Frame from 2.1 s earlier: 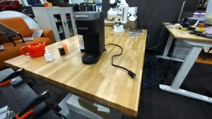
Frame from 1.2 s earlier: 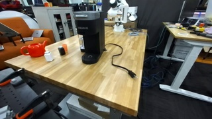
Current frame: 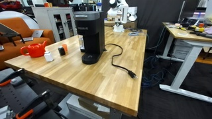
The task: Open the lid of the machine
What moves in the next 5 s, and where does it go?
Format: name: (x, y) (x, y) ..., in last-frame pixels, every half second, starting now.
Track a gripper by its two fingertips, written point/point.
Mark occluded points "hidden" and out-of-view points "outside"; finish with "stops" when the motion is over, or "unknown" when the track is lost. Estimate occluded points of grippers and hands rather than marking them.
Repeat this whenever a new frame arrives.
robot gripper: outside outside outside (72, 5)/(87, 5) (71, 6)/(87, 6) (72, 8)/(87, 7) (73, 10)/(88, 9) (73, 11)/(88, 10) (73, 12)/(89, 11) (74, 13)/(89, 12) (73, 14)/(88, 14)

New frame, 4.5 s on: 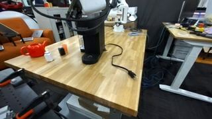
coffee machine lid with grey handle: (87, 15) (87, 15) (87, 15) (87, 15) (87, 15) (87, 15) (87, 15) (87, 15) (88, 13) (88, 10) (85, 9)
robot gripper: (74, 13)/(89, 13) (73, 14)/(88, 14) (73, 16)/(88, 15) (73, 18)/(89, 17) (75, 19)/(90, 17) (77, 18)/(87, 17) (80, 18)/(83, 17) (80, 17)/(83, 17) (82, 12)/(85, 12) (83, 5)/(85, 4) (79, 2)/(82, 2)

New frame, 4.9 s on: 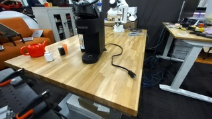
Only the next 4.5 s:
coffee machine lid with grey handle: (86, 9) (82, 9) (80, 10) (83, 10) (84, 8) (84, 7) stops
robot gripper: (80, 2)/(82, 2) (73, 3)/(76, 3) (72, 4)/(74, 4) (75, 6)/(78, 5) outside outside outside outside outside outside

